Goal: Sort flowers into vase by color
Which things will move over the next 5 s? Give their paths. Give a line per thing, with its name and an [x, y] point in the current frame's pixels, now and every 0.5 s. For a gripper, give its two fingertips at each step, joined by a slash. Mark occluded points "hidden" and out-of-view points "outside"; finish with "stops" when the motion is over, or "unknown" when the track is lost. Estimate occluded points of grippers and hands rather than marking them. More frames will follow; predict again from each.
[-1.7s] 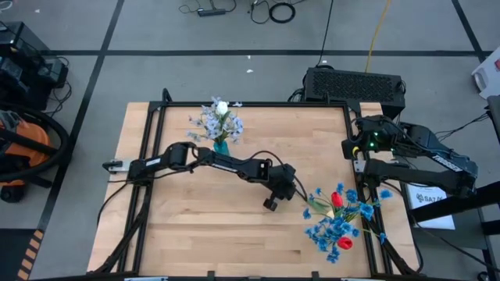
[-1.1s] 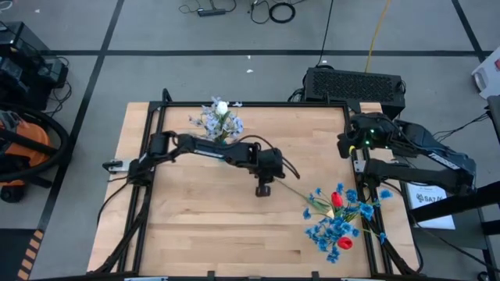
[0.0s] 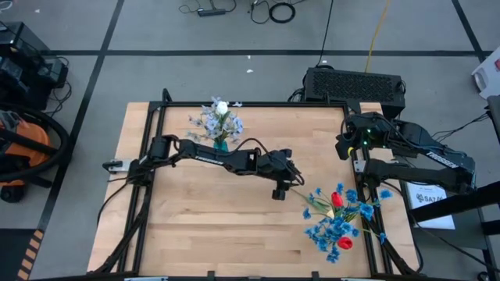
cream tulip: [311, 201] [311, 201] [310, 197] [277, 193] [235, 193] [218, 193] [218, 192] [219, 193] stops
robot's left gripper: [300, 172]/[298, 183] [295, 180]/[293, 190] [288, 187]/[287, 190] [255, 189]/[255, 189] [218, 199]/[218, 200] [200, 200]/[200, 200] [199, 201]/[200, 203] [205, 197]/[207, 203] [215, 184]/[217, 189] [223, 189]/[225, 193] [219, 194]/[221, 197]
robot's right gripper: [336, 138]/[337, 138] [336, 138]/[337, 138] [336, 139]/[337, 138] [335, 138]/[336, 137] [301, 140]/[301, 140] [260, 145]/[260, 145] [251, 153]/[251, 153] [260, 156]/[260, 156] [261, 153]/[261, 153] [268, 154]/[268, 154] [269, 155]/[269, 155]

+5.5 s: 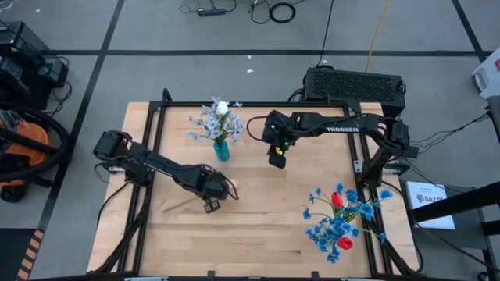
cream tulip: [207, 193] [207, 174] [203, 157] [191, 154] [184, 144] [184, 144] [184, 144] [184, 143] [185, 142] [188, 141] [189, 141]
robot's left gripper: [212, 191]/[212, 191] [216, 170]/[216, 170] [202, 158]/[202, 158] [190, 155]/[190, 155] [185, 147]/[185, 147] [185, 147]/[185, 147] [185, 146]/[185, 146] [185, 144]/[185, 144] [185, 144]/[185, 144] [190, 143]/[190, 143] [190, 143]/[190, 143]
robot's right gripper: [267, 154]/[267, 154] [276, 162]/[276, 162] [262, 147]/[262, 147] [243, 144]/[244, 140] [223, 142]/[226, 133] [219, 142]/[222, 131] [233, 152]/[235, 141] [236, 150]/[240, 141] [235, 148]/[243, 135] [241, 151]/[249, 139] [218, 142]/[222, 126]

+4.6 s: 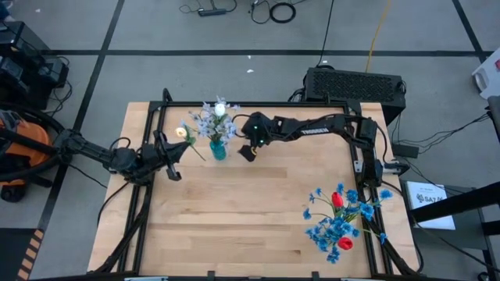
cream tulip: [189, 140] [189, 141] [189, 141] [189, 141] [187, 138] [186, 135] [187, 132] [194, 132] [204, 136] [214, 139] [216, 139]
robot's left gripper: [190, 143]/[190, 143] [190, 143]/[190, 143] [190, 144]/[190, 144] [190, 144]/[190, 144] [184, 139]/[184, 139] [182, 136]/[182, 136] [189, 135]/[189, 135] [195, 133]/[195, 133] [204, 134]/[204, 134] [214, 140]/[214, 140] [215, 142]/[216, 144]
robot's right gripper: [239, 152]/[246, 139] [217, 142]/[222, 125] [209, 143]/[213, 127] [209, 138]/[211, 131] [211, 136]/[211, 134] [211, 138]/[211, 137] [211, 135]/[211, 134] [211, 136]/[211, 135] stops

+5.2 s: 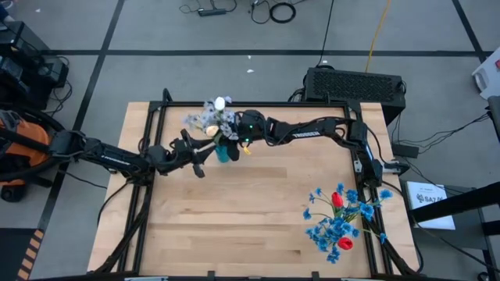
cream tulip: [216, 138] [224, 135] [223, 140] [223, 138] [224, 141] [225, 146] stops
teal vase: [222, 151] [230, 152] [231, 155] stops
robot's left gripper: [214, 140]/[217, 146] [214, 141]/[216, 149] [214, 141]/[216, 149] [214, 141]/[216, 149] [214, 141]/[216, 149] [215, 144]/[217, 152] [215, 145]/[218, 153] [216, 146]/[218, 154] [215, 147]/[217, 155] [211, 155]/[212, 161] [203, 164]/[203, 164]
robot's right gripper: [214, 141]/[215, 136] [223, 141]/[224, 132] [226, 145]/[227, 134] [225, 144]/[226, 138] [225, 144]/[225, 141] [224, 146]/[224, 142] [225, 149]/[227, 140] [231, 147]/[232, 137] [244, 140]/[245, 130] [264, 143]/[265, 139] [281, 144]/[281, 144]

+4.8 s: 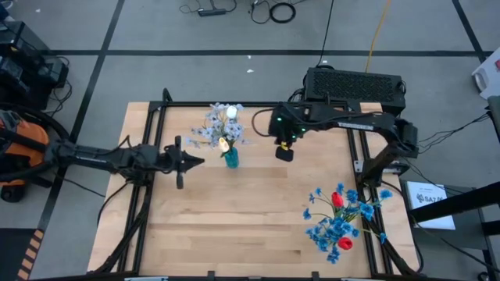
robot's left gripper: [205, 160]/[205, 160] [202, 164]/[202, 164] [195, 163]/[195, 163] stops
robot's right gripper: [274, 144]/[274, 143] [297, 143]/[297, 143] [319, 134]/[319, 134] [317, 137]/[317, 137] [311, 145]/[311, 145] [309, 158]/[309, 158] [316, 162]/[316, 162] [313, 164]/[313, 164] stops

